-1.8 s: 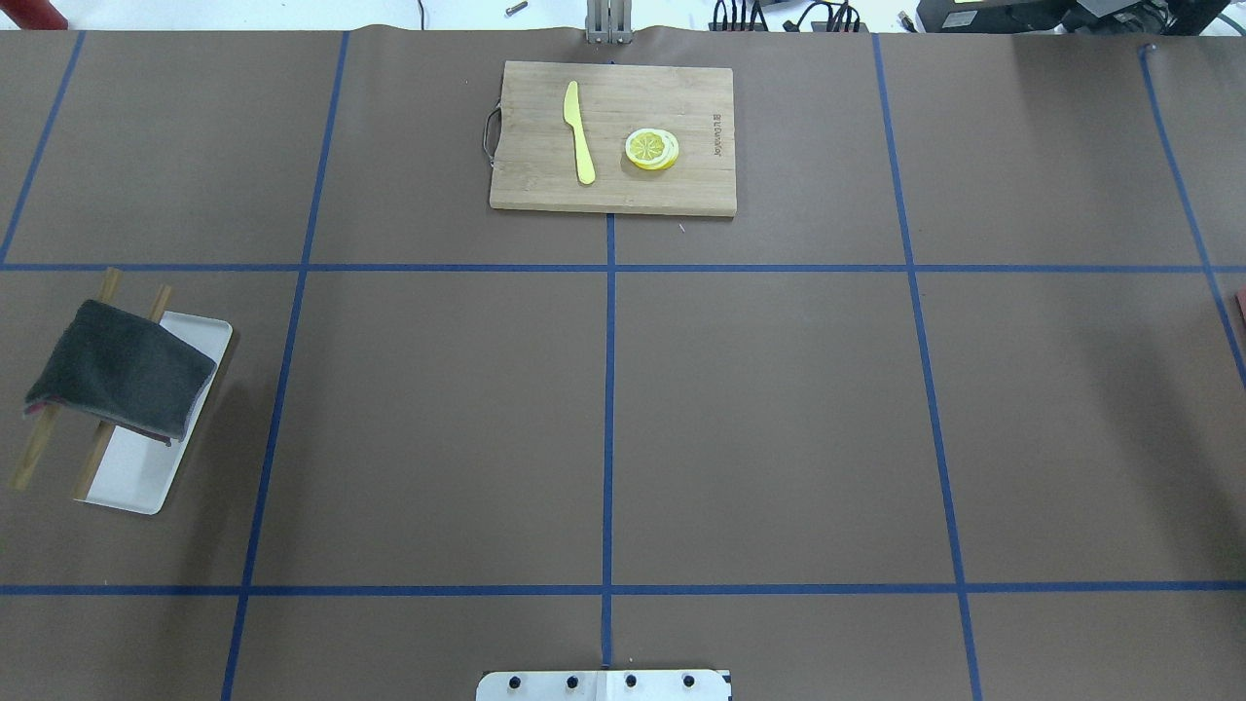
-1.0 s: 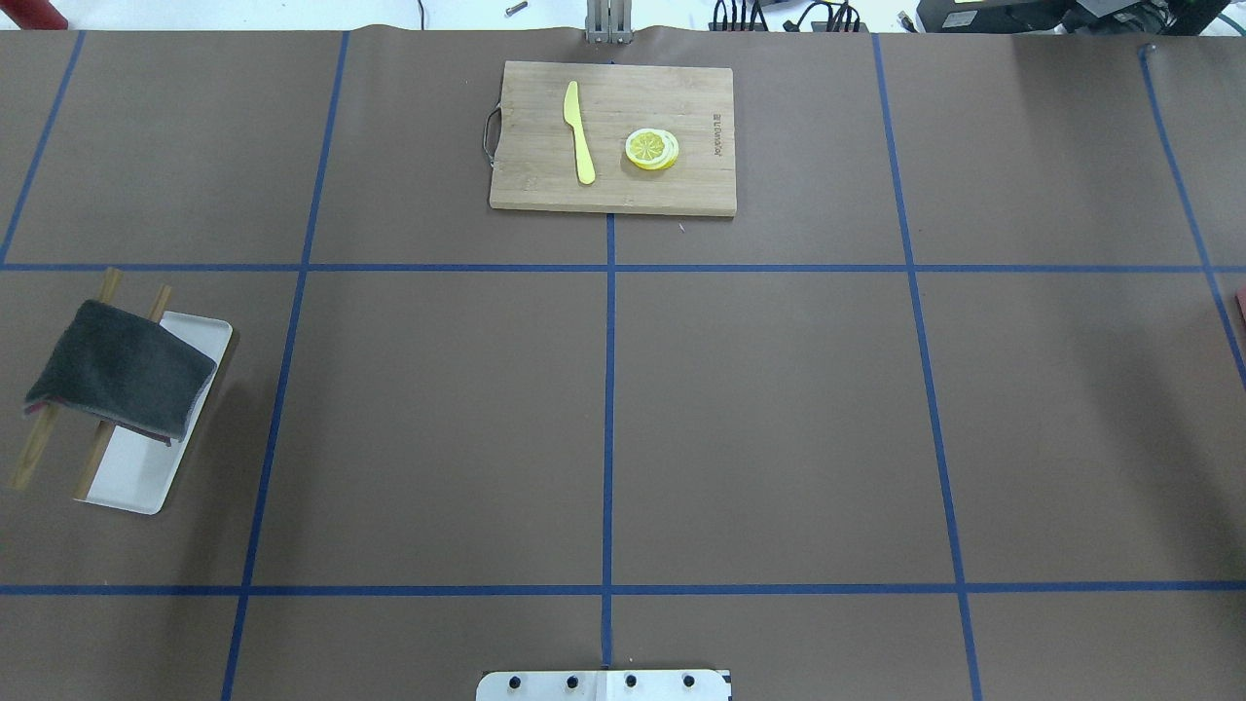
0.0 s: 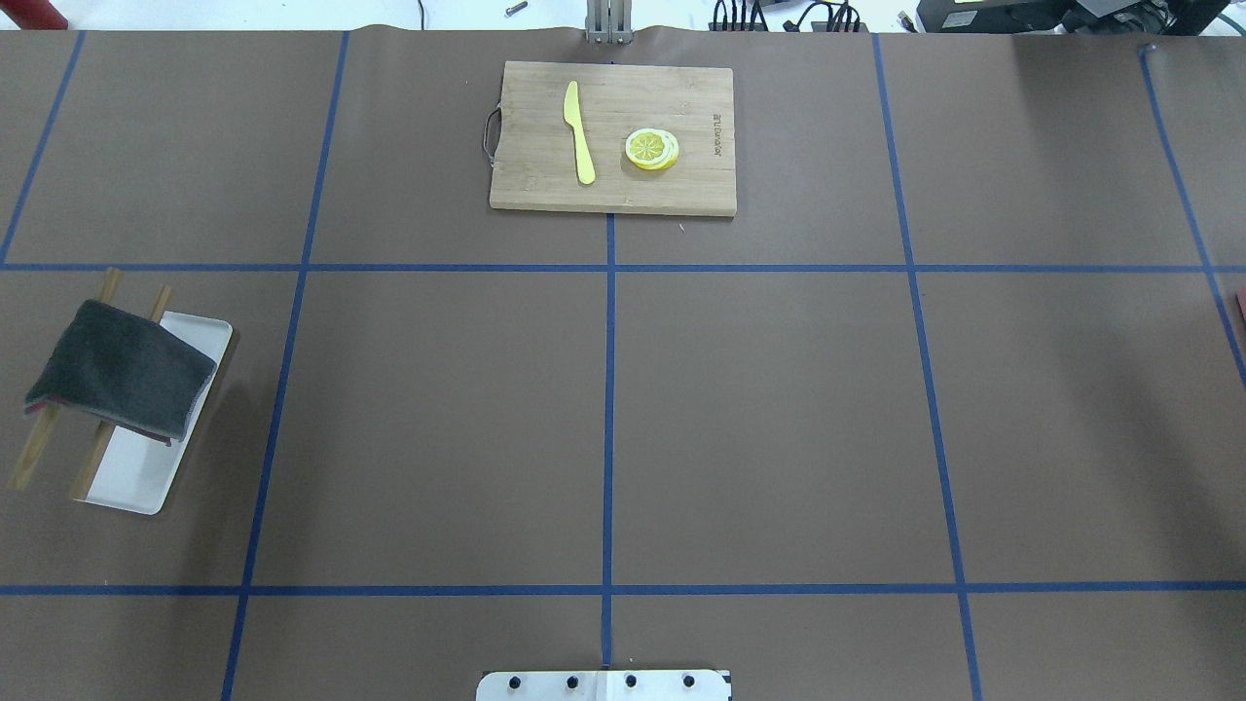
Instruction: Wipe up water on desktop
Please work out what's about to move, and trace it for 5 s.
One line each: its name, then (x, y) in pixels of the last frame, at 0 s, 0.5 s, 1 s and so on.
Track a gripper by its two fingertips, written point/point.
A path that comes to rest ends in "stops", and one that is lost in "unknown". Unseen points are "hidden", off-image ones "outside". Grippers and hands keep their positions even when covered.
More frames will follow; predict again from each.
robot's left gripper: outside outside outside outside outside outside/(55, 345) (39, 346)/(65, 352) (51, 351)/(75, 356) (62, 358)/(83, 363) (70, 362)/(80, 364) (71, 360)/(72, 360)

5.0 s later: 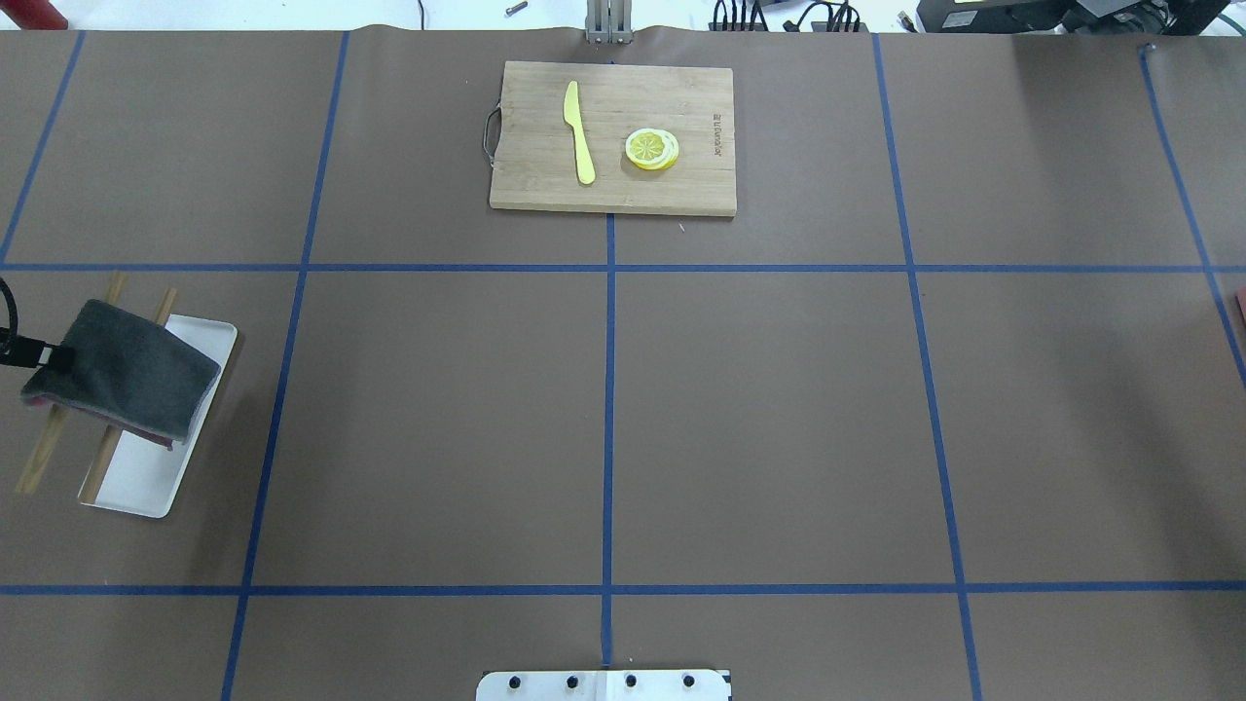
dark grey cloth: (123, 372) (93, 323) (92, 251) (156, 192) (298, 180) (427, 172) (501, 218) (573, 267) (615, 296) stops
robot's left gripper: (70, 359)/(72, 359) (33, 309)/(34, 309) (47, 244)/(49, 244) (118, 171)/(120, 170) (267, 157)/(268, 156) (408, 139)/(409, 137) (499, 152)/(501, 150) (570, 229)/(571, 226) (608, 261)/(610, 259) stops
robot's right gripper: outside outside outside (1172, 211)/(1239, 170) (938, 224)/(994, 176) (742, 290)/(805, 237) (658, 341)/(720, 287) (641, 351)/(700, 299) (632, 365)/(689, 314) (645, 343)/(669, 322) (659, 331)/(661, 329)

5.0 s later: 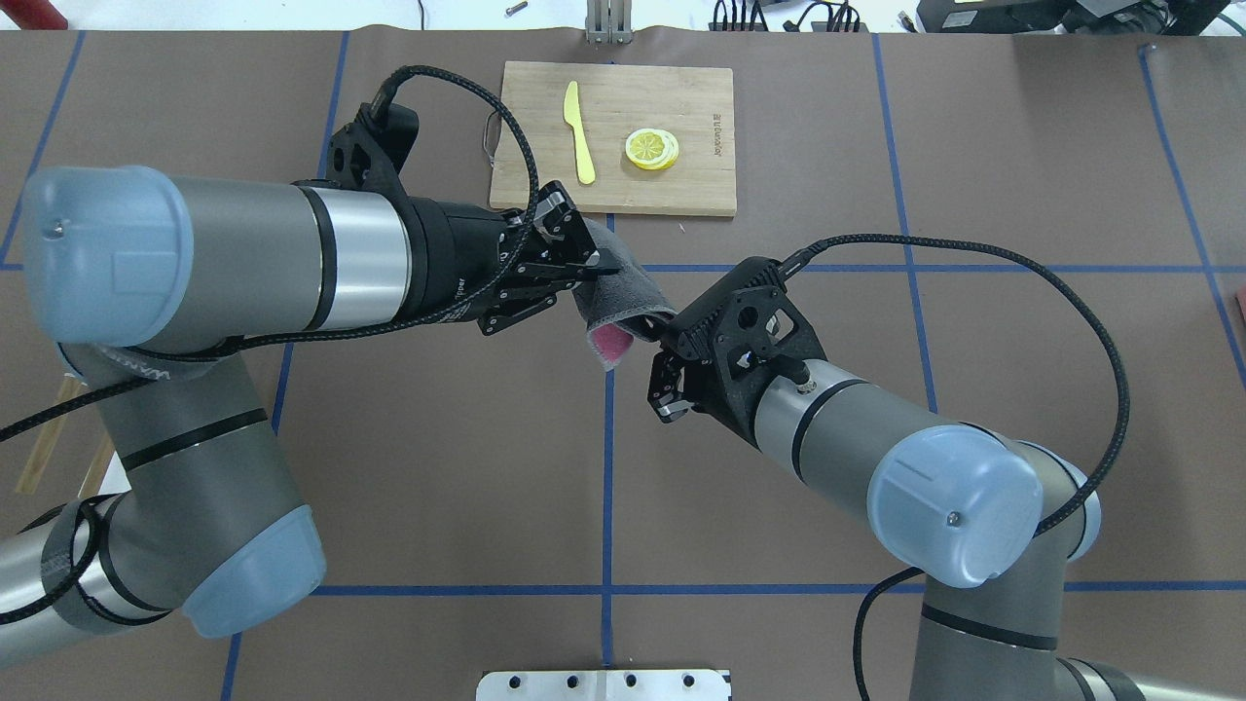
dark grey cloth: (621, 300) (648, 299) (683, 246) (782, 223) (881, 199) (931, 202) (1016, 236) (1115, 311) (1161, 356) (1091, 351) (989, 369)
robot's left gripper: (608, 266)/(610, 263) (545, 279)/(591, 237) (422, 272)/(487, 239) (198, 222)/(265, 216) outside/(15, 242) outside outside outside stops
robot's right gripper: (659, 330)/(661, 328) (671, 295)/(674, 294) (710, 228)/(712, 227) (791, 184)/(794, 183) (916, 162)/(919, 162) (971, 174)/(974, 173) (1056, 209)/(1059, 208) (1200, 324)/(1202, 323) (1239, 335)/(1241, 334) (1042, 317)/(1044, 317) (834, 347)/(836, 347)

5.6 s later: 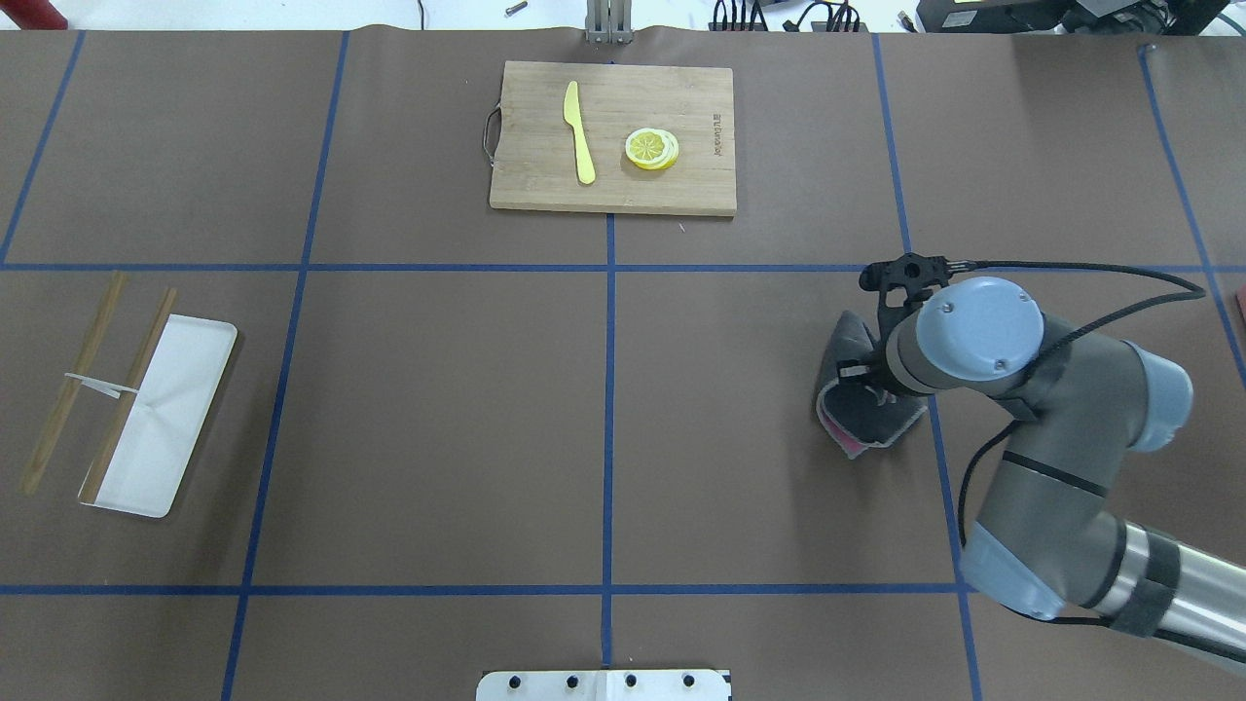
dark grey cloth: (866, 391) (1032, 428) (1128, 440) (1088, 431) (930, 439) (762, 447) (829, 443) (901, 445) (973, 448) (1039, 452) (953, 455)
robot's right gripper: (874, 380)/(876, 380) (1079, 418)/(1082, 417) (1223, 438)/(1226, 437) (1125, 406)/(1127, 406) (894, 411)/(896, 411) (767, 429)/(769, 430) (880, 456)/(882, 456) (1066, 477)/(1068, 477) (1191, 478)/(1194, 478) (1100, 460)/(1103, 460) (949, 458)/(951, 458)

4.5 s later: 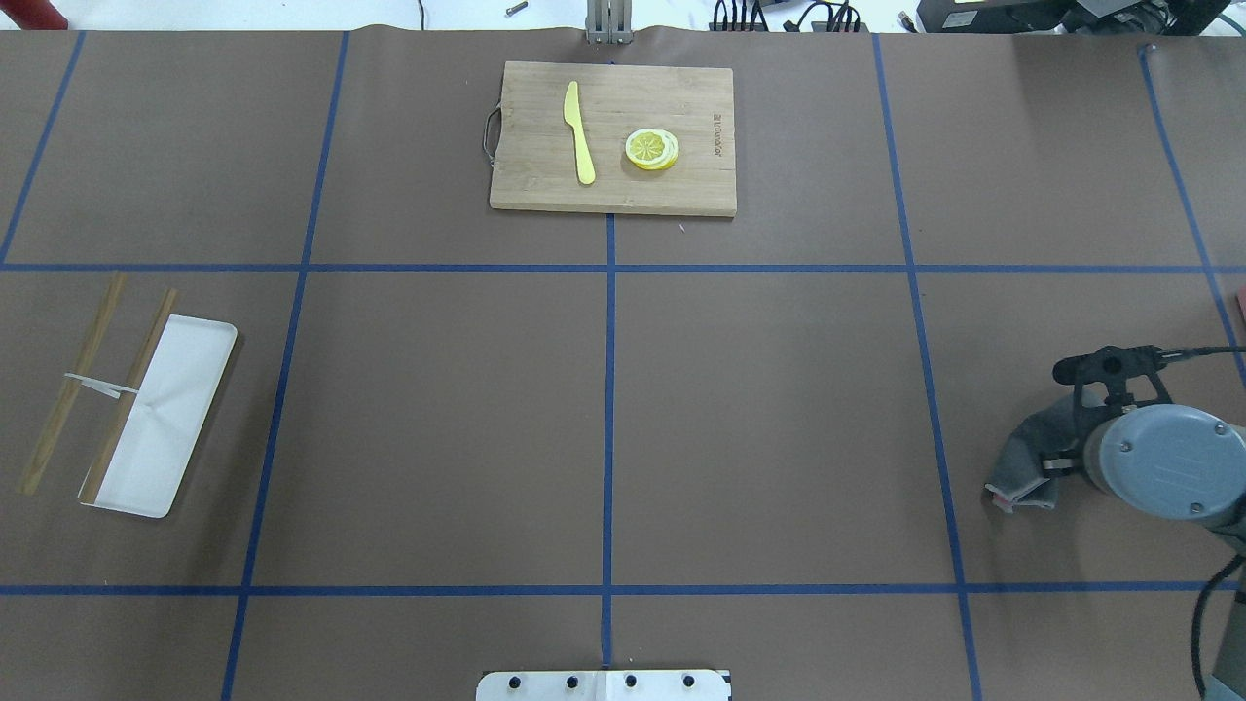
dark grey cloth: (1042, 452) (958, 455) (820, 447) (869, 360) (973, 303) (1173, 301) hidden hidden hidden hidden hidden
robot's right gripper: (1105, 460)/(1108, 460) (955, 457)/(957, 457) (811, 453)/(814, 454) (828, 378)/(831, 379) (1033, 265)/(1036, 265) outside outside outside outside outside outside

